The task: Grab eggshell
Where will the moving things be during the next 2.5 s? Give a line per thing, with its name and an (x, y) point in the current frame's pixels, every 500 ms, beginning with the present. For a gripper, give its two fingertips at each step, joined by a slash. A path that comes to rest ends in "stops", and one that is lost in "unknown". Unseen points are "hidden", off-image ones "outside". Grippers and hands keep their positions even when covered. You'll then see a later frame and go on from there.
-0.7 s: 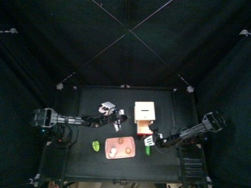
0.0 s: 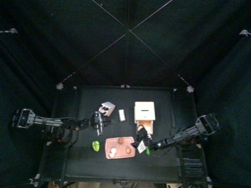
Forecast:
robot's left gripper: (114, 122)/(115, 123) (109, 121)/(110, 125) stops
robot's right gripper: (131, 144)/(136, 139) (122, 146)/(126, 141) (119, 144)/(123, 140) (117, 143)/(122, 138) (118, 142)/(121, 139) (119, 141)/(120, 139)

